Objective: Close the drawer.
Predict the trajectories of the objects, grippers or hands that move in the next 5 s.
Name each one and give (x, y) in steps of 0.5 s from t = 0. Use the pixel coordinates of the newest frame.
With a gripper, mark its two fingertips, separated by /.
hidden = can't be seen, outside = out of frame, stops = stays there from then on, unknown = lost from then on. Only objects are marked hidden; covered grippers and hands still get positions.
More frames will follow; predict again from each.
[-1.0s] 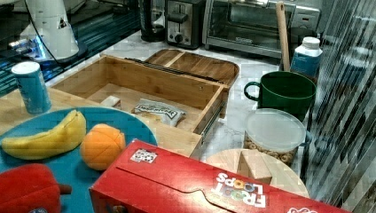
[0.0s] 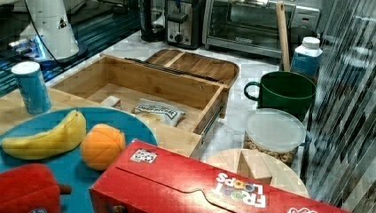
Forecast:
wooden drawer with black handle: (141, 102) (141, 102) (141, 102) (141, 102) (141, 102) (139, 104) (136, 107) (132, 110) (121, 120) (111, 129) (101, 139)
small snack bag: (158, 114) (158, 114) (158, 114) (158, 114) (158, 114) (156, 116) (154, 118) (153, 119) hidden hidden hidden
small pale block: (110, 104) (110, 104) (110, 104) (110, 104) (110, 104) (108, 105) (106, 107) (104, 109) hidden hidden hidden
black robot gripper: outside outside (188, 16)/(191, 15) (189, 31)/(192, 30) (190, 46)/(193, 45) (178, 57)/(180, 55) (166, 68)/(168, 66) (154, 78)/(157, 76) (148, 87)/(150, 85) (141, 97)/(144, 95) (135, 107)/(137, 105)

